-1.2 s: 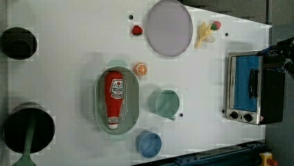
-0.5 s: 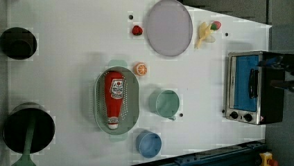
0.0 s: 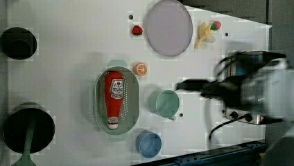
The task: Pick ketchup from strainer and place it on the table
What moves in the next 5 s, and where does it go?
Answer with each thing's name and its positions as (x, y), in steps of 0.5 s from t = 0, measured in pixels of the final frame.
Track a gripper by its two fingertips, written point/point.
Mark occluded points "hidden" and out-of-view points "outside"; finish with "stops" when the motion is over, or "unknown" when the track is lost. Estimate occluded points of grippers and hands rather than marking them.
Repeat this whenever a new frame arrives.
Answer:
red ketchup bottle: (114, 97) (114, 97) (114, 97) (115, 97) (117, 96) (119, 95) (134, 88) (170, 71) (207, 54) (228, 49) (215, 59)
black robot gripper: (176, 87)/(200, 94) (124, 112)/(145, 114) (110, 110)/(128, 112) (108, 106)/(125, 108) (108, 104)/(124, 106) (109, 102)/(124, 104) (122, 93)/(138, 96) (159, 75)/(174, 75) (197, 58)/(209, 55) (219, 52)/(230, 47) (207, 63)/(217, 59)

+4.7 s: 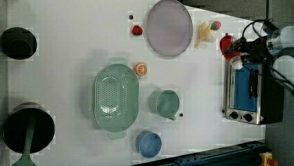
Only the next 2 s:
red ketchup bottle: (231, 51) (203, 66) (193, 79) (192, 83) (190, 87)
black robot gripper: (222, 54)/(233, 49) (195, 70)/(206, 66) (187, 81)/(200, 81) (204, 66)/(219, 71) (219, 53)/(236, 62)

